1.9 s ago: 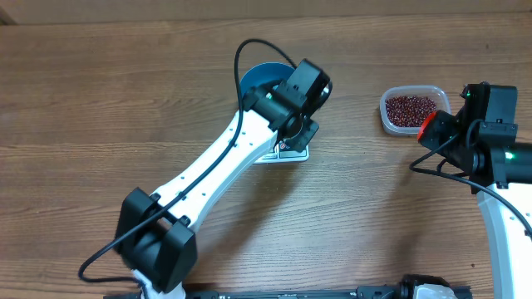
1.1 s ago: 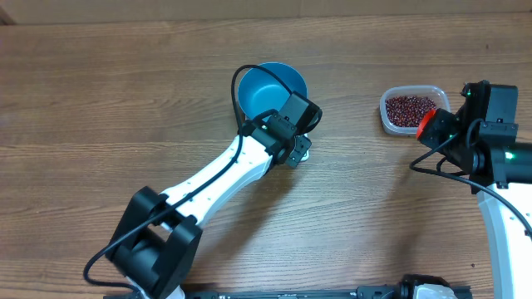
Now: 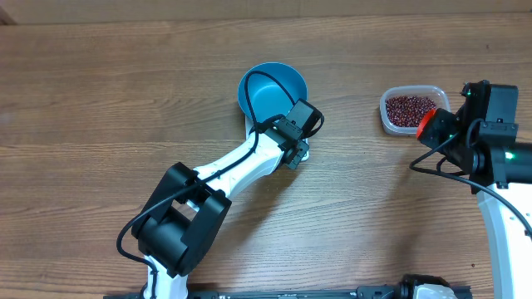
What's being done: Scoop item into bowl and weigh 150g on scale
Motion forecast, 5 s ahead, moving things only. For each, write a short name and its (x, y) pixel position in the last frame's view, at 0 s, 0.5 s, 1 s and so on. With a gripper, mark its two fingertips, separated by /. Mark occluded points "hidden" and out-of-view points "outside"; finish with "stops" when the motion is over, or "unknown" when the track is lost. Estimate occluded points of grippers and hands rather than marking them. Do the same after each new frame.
robot's left gripper: (283, 144)/(284, 144) (283, 144)/(283, 144) (283, 145)/(283, 145) (279, 150)/(279, 150) (264, 129)/(293, 146) (245, 126)/(289, 148) (216, 127)/(262, 144) (211, 122)/(256, 140) (222, 121)/(265, 140) stops

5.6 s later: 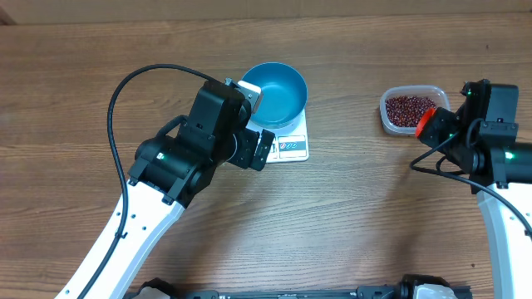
red measuring scoop: (427, 123) (430, 113) (436, 104) (444, 99) (438, 101) (427, 110) (416, 112) (410, 110) stops
robot's right gripper: (434, 128)/(434, 128) (430, 107)/(430, 107) (427, 100)/(427, 100) (449, 106)/(449, 106) (442, 104)/(442, 104) (430, 115)/(430, 115) (415, 120)/(415, 120) (406, 122)/(406, 122) (407, 123)/(407, 123) (412, 124)/(412, 124) (412, 124)/(412, 124)

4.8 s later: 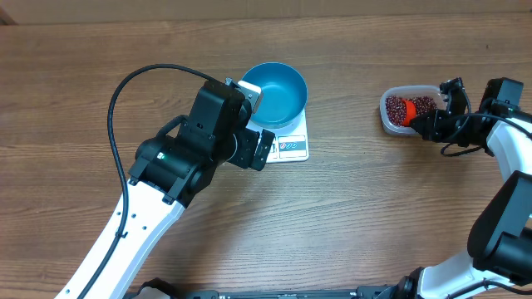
red measuring scoop: (409, 114) (408, 113) (410, 114) (410, 115) (411, 114) (417, 113) (421, 109) (422, 103) (409, 98) (367, 101) (327, 109)
robot's right gripper: (411, 124)/(411, 124) (414, 124)/(414, 124) (417, 126)/(417, 126) (416, 127)/(416, 127) (421, 127)/(421, 127) (422, 128)/(422, 128) (434, 124)/(434, 124) (434, 120)/(434, 120) (425, 116)/(425, 116) (380, 116)/(380, 116) (342, 124)/(342, 124)

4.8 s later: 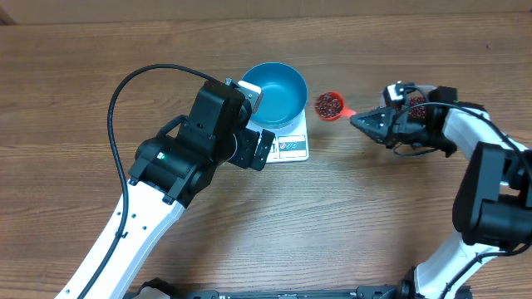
red measuring scoop: (333, 107) (318, 113) (315, 112) (312, 98) (297, 93) (293, 84) (292, 81) (292, 80) (291, 72) (290, 64) (294, 54)
robot's right gripper: (352, 121)/(352, 121) (335, 127)/(335, 127) (335, 126)/(335, 126) (336, 109)/(336, 109) (315, 107)/(315, 107) (310, 97)/(310, 97) (310, 95)/(310, 95) (310, 93)/(310, 93) (310, 82)/(310, 82) (310, 78)/(310, 78) (310, 70)/(310, 70)

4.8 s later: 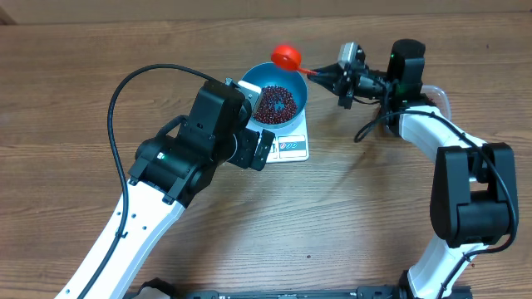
red measuring scoop: (290, 60) (301, 44) (341, 47) (377, 55) hidden hidden hidden hidden (405, 110) stops
robot's right gripper: (310, 73)/(310, 73) (315, 60)/(315, 60) (342, 62)/(342, 62) (406, 91)/(406, 91) (433, 119)/(433, 119) (426, 120)/(426, 120) (426, 123)/(426, 123) (425, 128)/(425, 128) (404, 128)/(404, 128) stops

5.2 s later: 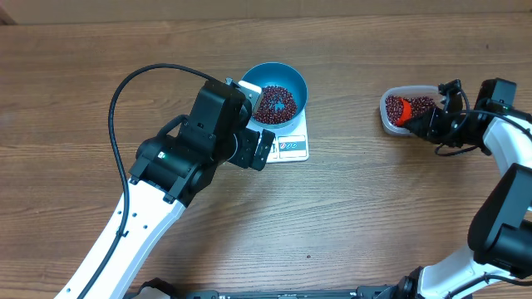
red measuring scoop: (403, 112) (412, 115) (415, 105) (418, 95) (413, 87) (373, 86) (342, 84) (313, 83) (283, 81) (281, 80) (280, 76)
robot's right gripper: (406, 127)/(406, 127) (419, 130)/(419, 130) (424, 126)/(424, 126) (428, 116)/(428, 116) (431, 107)/(431, 107) (386, 105)/(386, 105) (359, 100)/(359, 100) (330, 96)/(330, 96) (301, 96)/(301, 96) (301, 95)/(301, 95) (301, 85)/(301, 85)

